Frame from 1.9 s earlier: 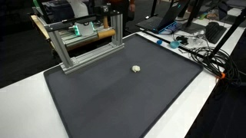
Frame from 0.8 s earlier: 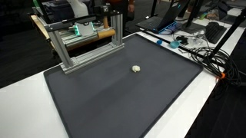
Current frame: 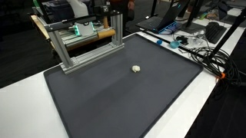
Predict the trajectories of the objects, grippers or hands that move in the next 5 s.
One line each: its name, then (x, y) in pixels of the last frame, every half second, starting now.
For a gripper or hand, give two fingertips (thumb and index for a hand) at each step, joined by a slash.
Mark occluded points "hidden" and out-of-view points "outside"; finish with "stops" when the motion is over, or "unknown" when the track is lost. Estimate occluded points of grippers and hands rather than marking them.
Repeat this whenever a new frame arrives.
person's hand: (128, 8)/(130, 10) (123, 9)/(123, 12) (124, 9)/(126, 11) (126, 9)/(128, 11) (127, 10)/(129, 12) stops
gripper: outside outside outside outside outside (99, 4)/(113, 2) (97, 5)/(112, 3) (99, 5)/(114, 3) (98, 9)/(113, 7) (99, 11)/(109, 9) (99, 10)/(109, 8)

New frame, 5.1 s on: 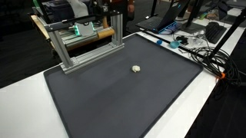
wooden dough roller: (106, 28) (106, 28) (106, 28) (106, 28) (106, 28) (106, 28) (106, 27) (106, 27) (109, 25) (118, 23) (126, 21)
person's hand: (128, 10)/(130, 12) (128, 10)/(130, 12) (128, 10)/(130, 12) (128, 10)/(130, 12) (128, 10)/(130, 12) (128, 10)/(130, 12) (128, 10)/(130, 12) (128, 10)/(130, 12) (128, 9)/(130, 11) (129, 9)/(131, 12) (137, 14)/(138, 17)
gripper: (98, 10)/(109, 8) (99, 8)/(108, 6) (100, 6)/(110, 5) (98, 6)/(109, 5) (99, 10)/(109, 9) (99, 11)/(107, 10) (99, 11)/(107, 10) (99, 10)/(106, 10) (100, 10)/(107, 9) outside (117, 0)/outside

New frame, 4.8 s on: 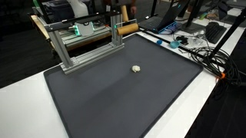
wooden dough roller: (126, 21) (126, 21) (132, 25) (137, 32) (140, 40) (143, 47) (135, 53) (134, 55) (134, 55) (134, 56) (135, 58)
person's hand: (131, 12)/(133, 15) (145, 17)/(146, 20) (142, 15)/(144, 18) outside outside outside (140, 14)/(141, 17) stops
gripper: outside outside (121, 3)/(129, 1) (137, 21)/(143, 19) (139, 33)/(145, 31) (140, 33)/(145, 31) (132, 39)/(138, 37) (129, 41)/(136, 39) (129, 42)/(136, 39) (128, 42)/(135, 40) (130, 43)/(137, 41)

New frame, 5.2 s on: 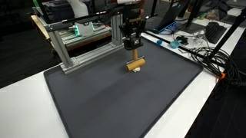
wooden dough roller: (135, 58) (137, 60) (138, 60) (139, 61) (139, 61) (139, 61) (138, 62) (138, 62) (138, 65) (139, 68) (138, 62)
gripper: (131, 44)/(138, 42) (133, 46)/(140, 43) (135, 46)/(141, 44) (137, 46)/(143, 44) (137, 47)/(143, 45) (137, 47)/(143, 45) (137, 47)/(143, 45) (136, 49)/(143, 46) (138, 51)/(145, 49) (138, 55)/(146, 53) (133, 46)/(141, 44)

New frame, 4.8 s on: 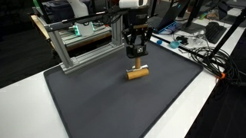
wooden dough roller: (138, 67) (139, 57) (138, 59) (139, 59) (138, 59) (134, 58) (133, 54) (136, 44) (142, 46) (144, 48) (144, 50)
gripper: (134, 52)/(142, 50) (135, 41)/(142, 39) (136, 46)/(142, 44) (137, 46)/(143, 44) (138, 46)/(143, 44) (135, 46)/(140, 44) (129, 40)/(135, 37) (136, 23)/(139, 20) (143, 27)/(144, 25) (145, 29)/(142, 27) (149, 34)/(144, 31)

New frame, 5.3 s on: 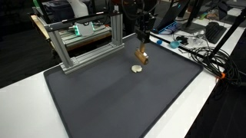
wooden dough roller: (142, 53) (137, 57) (134, 59) (136, 58) (138, 60) (139, 60) (139, 61) (139, 61) (138, 61) (131, 62) (125, 63)
gripper: (145, 37)/(141, 34) (136, 46)/(133, 42) (137, 46)/(134, 42) (139, 44)/(135, 41) (144, 47)/(140, 43) (149, 47)/(146, 44) (142, 48)/(139, 44) (141, 48)/(138, 44) (141, 47)/(138, 44) (141, 48)/(138, 44) (131, 52)/(130, 47)

